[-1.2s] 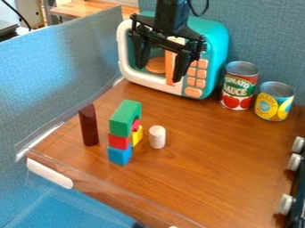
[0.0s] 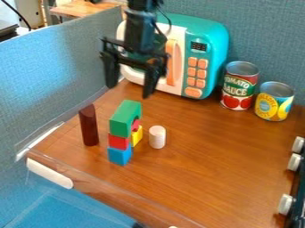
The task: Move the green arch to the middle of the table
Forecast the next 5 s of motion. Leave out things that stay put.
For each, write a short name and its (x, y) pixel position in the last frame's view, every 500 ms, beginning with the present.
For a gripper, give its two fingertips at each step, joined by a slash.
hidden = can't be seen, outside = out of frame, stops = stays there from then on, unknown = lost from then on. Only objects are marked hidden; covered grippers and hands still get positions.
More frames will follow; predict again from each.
green arch block: (125, 118) (125, 118) (126, 118) (127, 115) (148, 112) (185, 123) (176, 150) (174, 154) (172, 158) (174, 162) (174, 162)
black robot gripper: (111, 88)/(145, 98) (110, 100)/(144, 110) (110, 113)/(144, 122) (112, 119)/(142, 125) (133, 120)/(160, 126) (167, 130)/(197, 138) (159, 155)/(184, 165) (158, 158)/(181, 169) (156, 161)/(178, 172) (155, 149)/(185, 162) (146, 115)/(181, 128)

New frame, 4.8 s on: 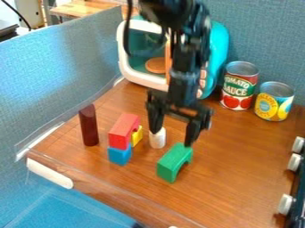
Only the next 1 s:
black robot gripper: (154, 133)/(188, 147) (136, 97)/(173, 110) (130, 98)/(166, 111)

